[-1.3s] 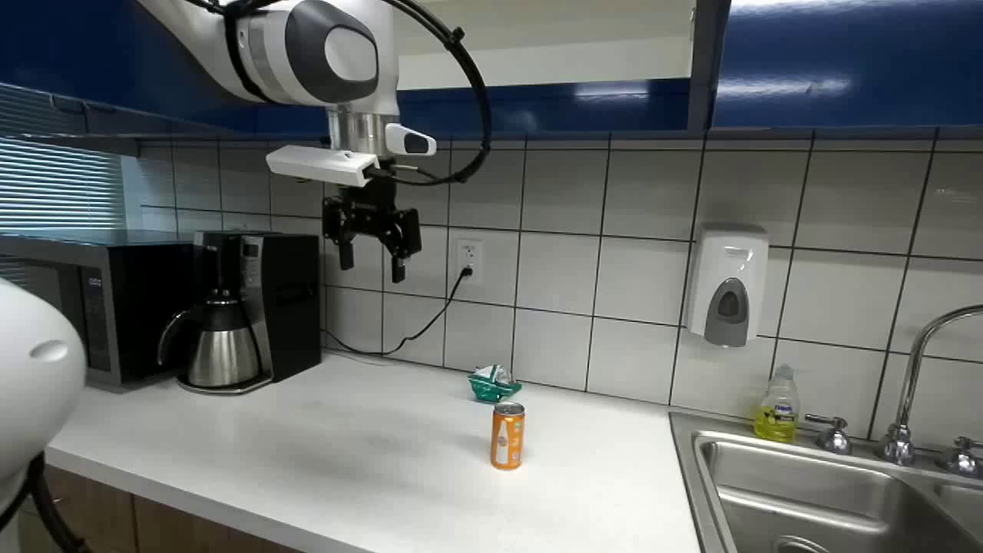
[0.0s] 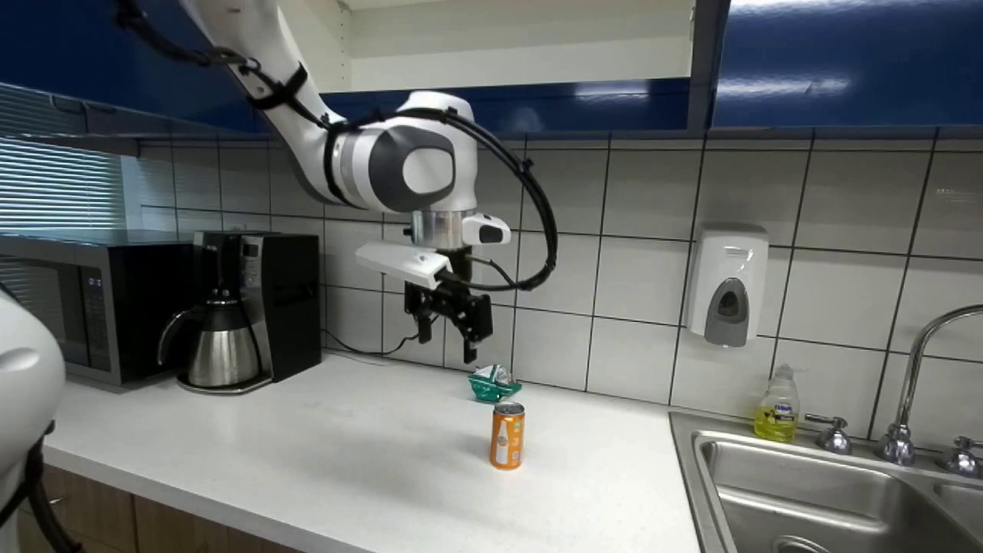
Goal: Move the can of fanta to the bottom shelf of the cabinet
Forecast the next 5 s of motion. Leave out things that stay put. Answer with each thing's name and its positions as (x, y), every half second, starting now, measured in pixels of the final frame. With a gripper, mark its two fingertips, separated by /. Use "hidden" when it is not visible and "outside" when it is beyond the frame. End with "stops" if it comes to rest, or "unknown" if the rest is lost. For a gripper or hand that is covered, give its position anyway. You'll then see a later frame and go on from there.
orange Fanta can: (507, 436) (507, 436) (507, 436) (507, 436) (507, 436) (507, 436) (507, 435) (507, 434) (507, 428) (504, 407) (495, 366)
gripper: (470, 360)/(427, 344) (481, 415)/(439, 397) (487, 438)/(445, 421) (502, 453)/(461, 436) (515, 449)/(475, 433) (522, 445)/(483, 430) (527, 442)/(489, 428) (522, 440)/(497, 430) (523, 438)/(498, 428) (519, 416)/(494, 409) (509, 374)/(484, 369)

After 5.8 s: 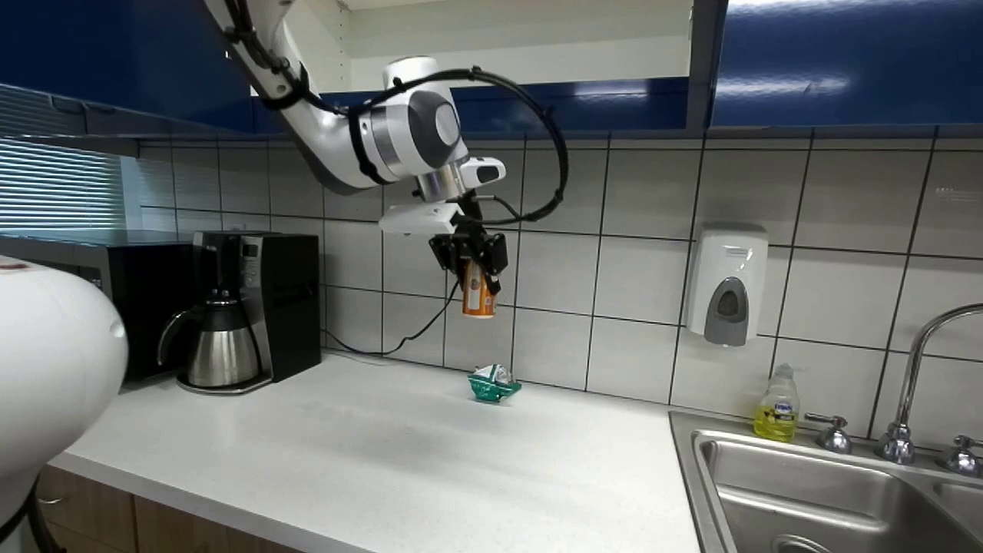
orange Fanta can: (479, 286) (444, 220) (428, 162) (421, 109) (418, 58) (426, 40) (439, 51) (452, 61) stops
gripper: (496, 293)/(469, 291) (459, 225)/(433, 225) (443, 166)/(416, 166) (437, 112)/(410, 114) (435, 63)/(407, 66) (443, 42)/(415, 46) (458, 52)/(432, 56) (469, 70)/(444, 73) (479, 68)/(445, 73) (484, 64)/(448, 71) (484, 58)/(447, 65)

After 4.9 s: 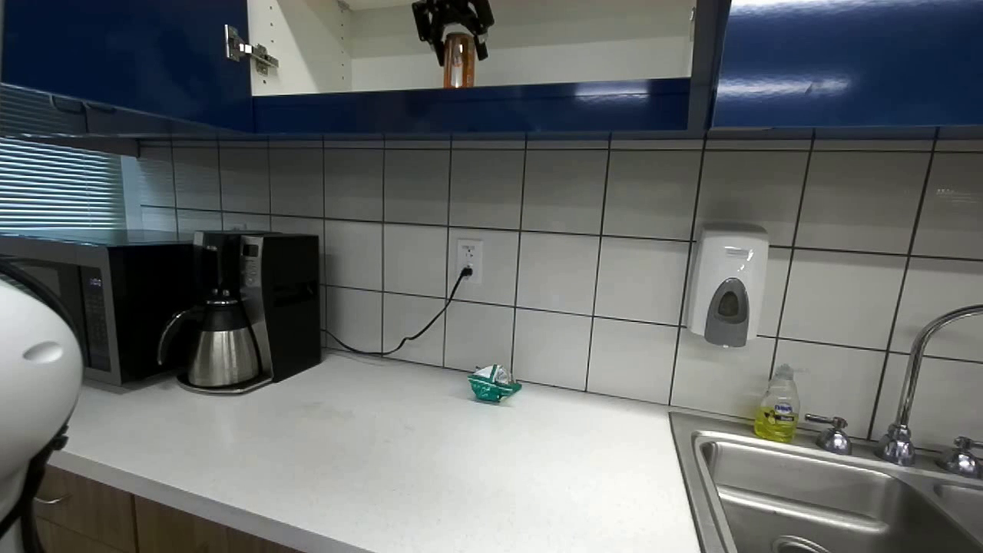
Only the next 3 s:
gripper: (484, 58)/(447, 65) (484, 60)/(445, 67) (478, 58)/(436, 65) (460, 71)/(416, 76) (436, 127)/(390, 128) (415, 204)/(367, 201) (405, 233)/(358, 229)

